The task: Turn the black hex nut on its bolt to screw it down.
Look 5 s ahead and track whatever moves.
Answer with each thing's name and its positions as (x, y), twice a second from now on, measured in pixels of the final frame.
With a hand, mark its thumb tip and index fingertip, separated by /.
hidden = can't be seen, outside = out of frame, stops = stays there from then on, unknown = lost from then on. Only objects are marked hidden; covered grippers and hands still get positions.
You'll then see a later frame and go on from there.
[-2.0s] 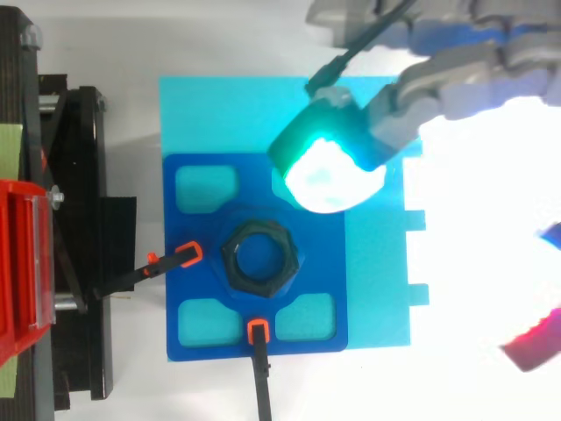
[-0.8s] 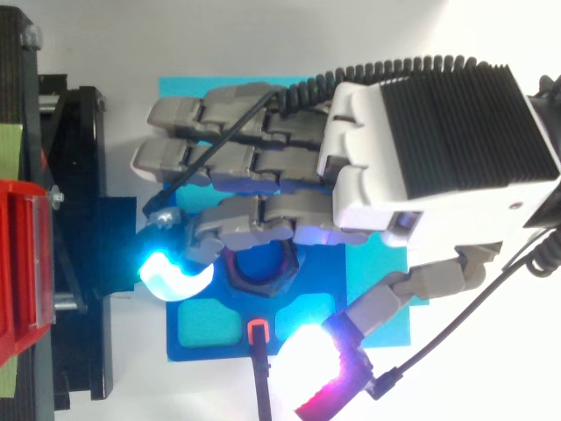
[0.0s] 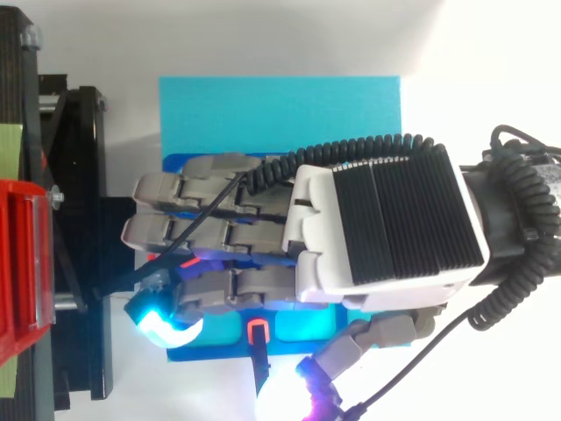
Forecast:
five-fingered robot hand: (280, 410)/(161, 330) (275, 419)/(163, 346) (270, 407)/(184, 337) (269, 399)/(191, 328) (273, 377)/(198, 308) (277, 354)/(201, 285) (292, 310)/(213, 238) (306, 271)/(221, 193) (300, 275)/(202, 185) (264, 385)/(176, 294) (267, 415)/(189, 333)

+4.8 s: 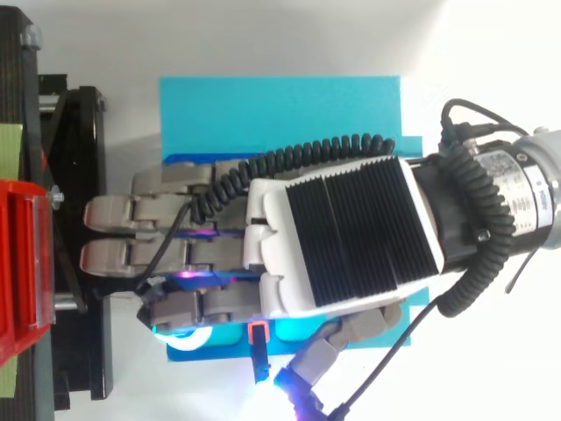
five-fingered robot hand: (263, 418)/(182, 334) (273, 409)/(199, 332) (278, 392)/(202, 314) (282, 376)/(205, 296) (296, 338)/(214, 262) (311, 294)/(226, 224) (311, 290)/(222, 218) (288, 344)/(196, 262) (272, 388)/(193, 327) (271, 397)/(198, 344) (279, 381)/(208, 329)

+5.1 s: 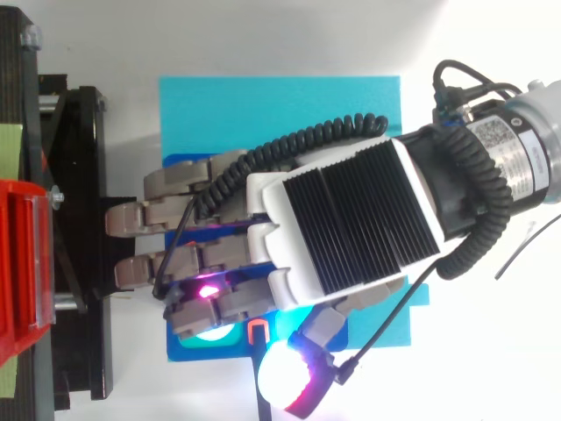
five-fingered robot hand: (280, 378)/(210, 326) (291, 346)/(210, 296) (311, 290)/(216, 245) (320, 273)/(228, 222) (305, 296)/(216, 240) (289, 323)/(198, 262) (285, 344)/(199, 286) (280, 365)/(200, 309) (279, 375)/(202, 320) (282, 369)/(203, 315) (289, 353)/(208, 299)

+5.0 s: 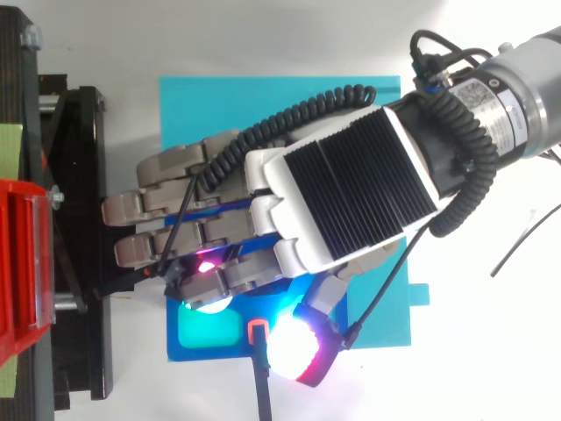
five-fingered robot hand: (289, 353)/(208, 299) (299, 324)/(209, 275) (316, 287)/(218, 241) (305, 305)/(209, 254) (295, 323)/(199, 267) (284, 367)/(193, 308) (284, 391)/(190, 338) (288, 380)/(203, 325) (292, 352)/(206, 298) (302, 320)/(210, 265) (314, 288)/(220, 232)

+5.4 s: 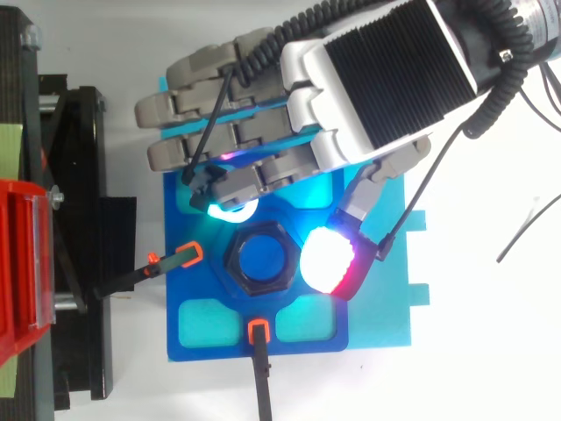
five-fingered robot hand: (323, 264)/(232, 207) (312, 299)/(220, 243) (301, 335)/(208, 278) (290, 370)/(195, 314) (290, 366)/(202, 309) (294, 360)/(207, 303) (297, 357)/(207, 300) (298, 351)/(206, 296) (306, 330)/(211, 278) (312, 308)/(214, 258) (319, 289)/(218, 239)

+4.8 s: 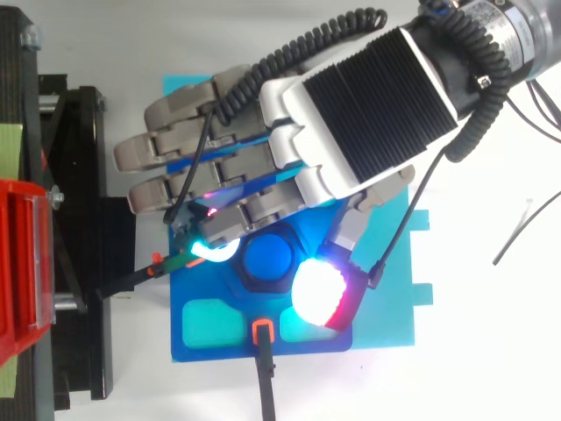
five-fingered robot hand: (316, 296)/(216, 246) (323, 278)/(223, 228) (314, 321)/(208, 267) (299, 370)/(198, 317) (303, 375)/(208, 323) (283, 367)/(196, 310) (279, 378)/(194, 320) (285, 377)/(202, 319) (286, 366)/(203, 307) (288, 345)/(206, 293) (290, 317)/(207, 288)

